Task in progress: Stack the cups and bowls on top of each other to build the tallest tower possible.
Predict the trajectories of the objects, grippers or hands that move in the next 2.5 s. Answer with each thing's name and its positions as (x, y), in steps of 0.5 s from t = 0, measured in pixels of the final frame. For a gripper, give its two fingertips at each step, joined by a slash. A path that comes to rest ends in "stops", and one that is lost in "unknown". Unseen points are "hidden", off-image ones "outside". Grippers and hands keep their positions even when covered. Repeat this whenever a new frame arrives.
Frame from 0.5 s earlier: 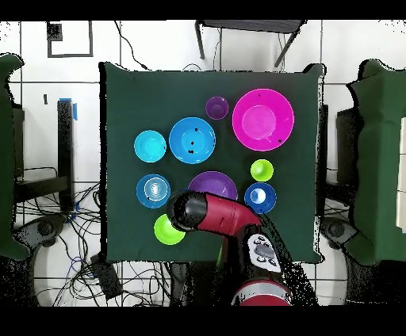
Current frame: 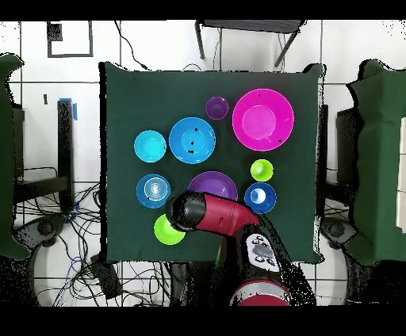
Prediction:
gripper: (185, 204)/(197, 206) (184, 204)/(196, 206) (183, 204)/(195, 206) (176, 205)/(188, 208) (173, 205)/(185, 208) (173, 205)/(185, 208)

